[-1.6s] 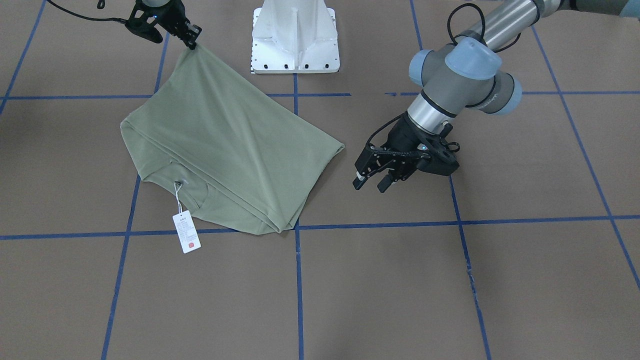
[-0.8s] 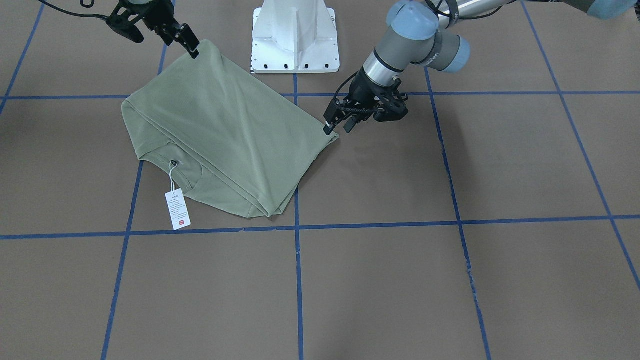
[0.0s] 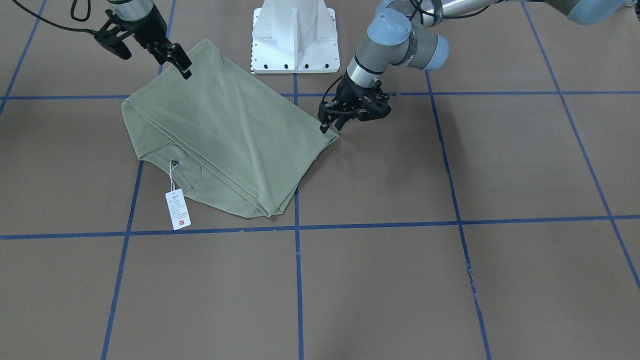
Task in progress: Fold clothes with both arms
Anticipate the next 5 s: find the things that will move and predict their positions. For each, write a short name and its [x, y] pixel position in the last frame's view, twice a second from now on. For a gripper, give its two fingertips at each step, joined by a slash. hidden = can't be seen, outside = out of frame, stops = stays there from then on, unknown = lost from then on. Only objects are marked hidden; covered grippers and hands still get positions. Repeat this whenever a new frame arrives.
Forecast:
olive green T-shirt with tag: [225, 135] [226, 136] [227, 137] [250, 162] [277, 193] [303, 221] stops
robot's left gripper: [336, 129]/[321, 131] [334, 131]/[323, 133] [334, 139]/[334, 139] [361, 168]/[360, 168] [393, 251]/[393, 251] [388, 308]/[388, 308] [393, 298]/[375, 301] [395, 281]/[376, 283] [394, 277]/[375, 279] [392, 272]/[374, 274] [392, 271]/[373, 274]
robot's right gripper: [188, 78]/[165, 64] [188, 79]/[165, 65] [189, 78]/[166, 65] [190, 78]/[167, 65] [194, 78]/[171, 65] [203, 80]/[180, 68] [227, 98]/[204, 87] [248, 117]/[226, 102] [256, 125]/[237, 110] [258, 131]/[240, 116] [255, 133]/[240, 119]

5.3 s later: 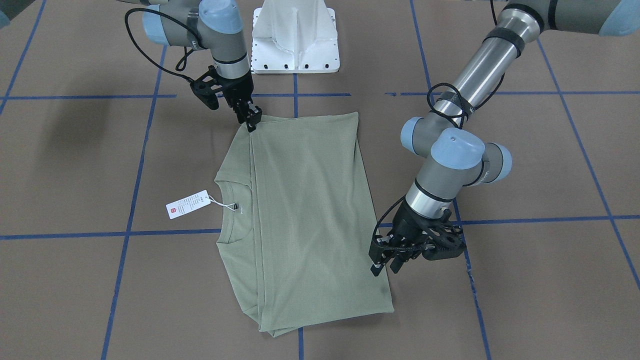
robot's left gripper: [392, 271]/[373, 274] [394, 271]/[376, 273] [393, 270]/[375, 272] [389, 254]/[372, 257] [389, 241]/[372, 243] stops

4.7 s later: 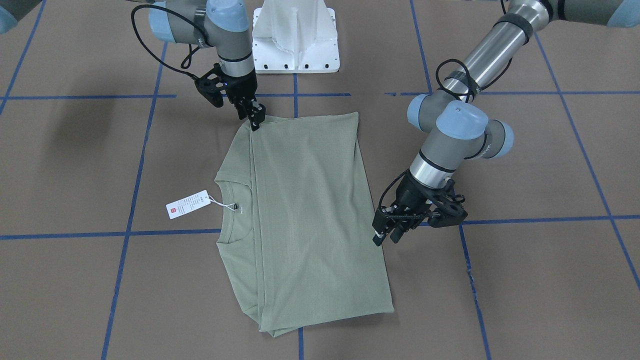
robot's left gripper: [392, 241]/[375, 244] [394, 241]/[378, 244] [394, 239]/[378, 242] [376, 207]/[362, 210] [362, 160]/[349, 163] [352, 120]/[340, 123] [354, 105]/[343, 109] [357, 106]/[345, 111] [356, 108]/[344, 113] [351, 113]/[347, 115] [345, 115]/[344, 115]
robot's right gripper: [255, 130]/[244, 120] [253, 125]/[253, 125] [254, 127]/[254, 127] [252, 124]/[252, 124] [250, 107]/[250, 107] [250, 103]/[250, 103] [251, 102]/[251, 102] [250, 104]/[250, 104] [250, 105]/[250, 105] stops

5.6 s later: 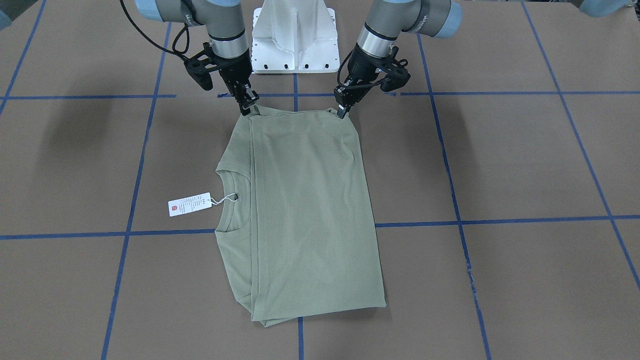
olive green T-shirt with tag: [302, 216] [302, 233] [302, 248] [303, 252] [304, 256] stops
robot's left gripper: [341, 117]/[340, 117] [346, 149]/[346, 149] [360, 218]/[359, 218] [376, 267]/[375, 267] [390, 287]/[389, 287] [412, 296]/[394, 303] [436, 292]/[415, 296] [522, 235]/[497, 230] [616, 190]/[584, 182] outside/[617, 154] outside/[616, 126]
robot's right gripper: [246, 115]/[246, 114] [236, 144]/[236, 144] [235, 218]/[235, 218] [233, 271]/[233, 271] [232, 289]/[232, 289] [232, 307]/[213, 292] [185, 313]/[150, 293] [46, 280]/[6, 272] outside outside outside

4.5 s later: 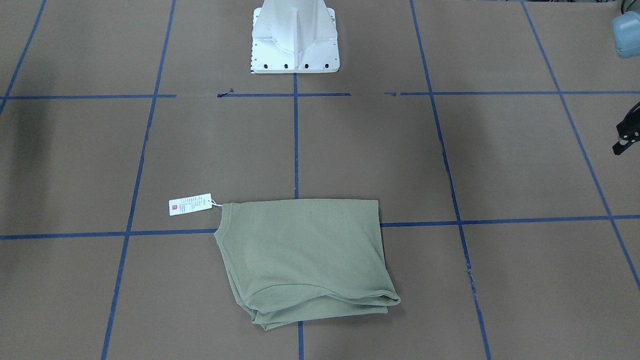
robot's left gripper: outside/[617, 153] outside/[616, 126] outside/[618, 118] stops

